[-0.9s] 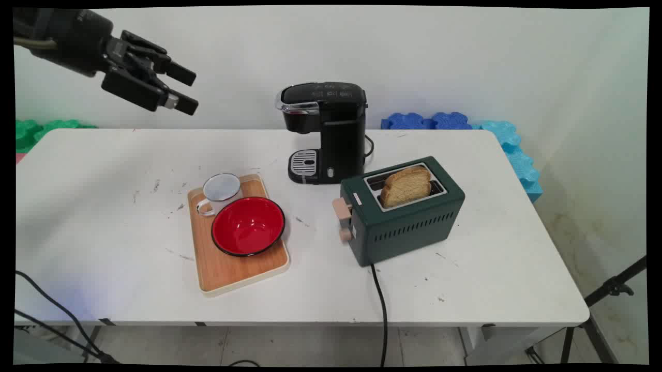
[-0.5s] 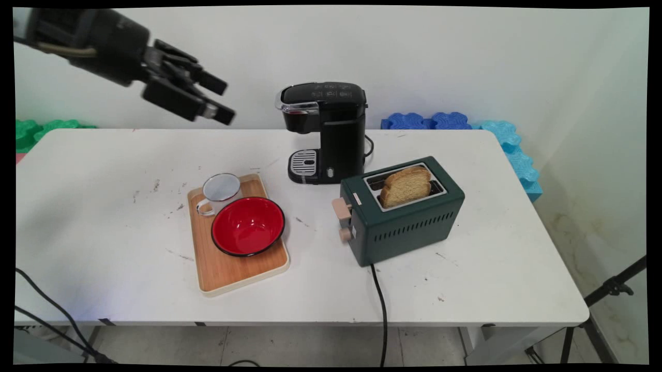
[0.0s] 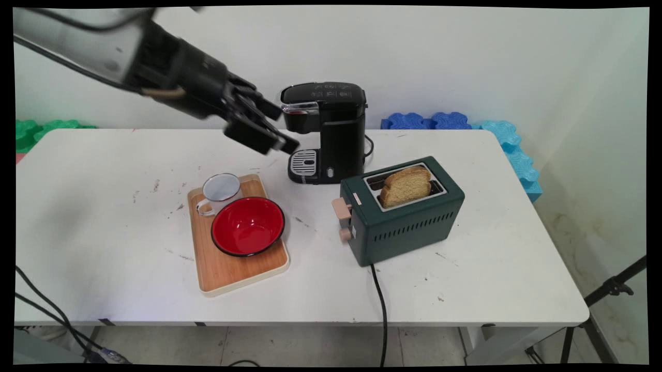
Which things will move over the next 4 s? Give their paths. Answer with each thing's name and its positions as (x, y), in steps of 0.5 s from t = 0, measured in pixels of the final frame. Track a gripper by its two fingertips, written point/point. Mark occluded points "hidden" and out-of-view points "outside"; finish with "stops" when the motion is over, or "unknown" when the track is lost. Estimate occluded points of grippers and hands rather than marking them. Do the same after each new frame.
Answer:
black robot gripper: (296, 148)/(279, 115) (328, 176)/(310, 145) (337, 180)/(334, 174) (341, 192)/(338, 186) (345, 203)/(342, 198) (348, 210)/(345, 205) (349, 214)/(345, 209) stops

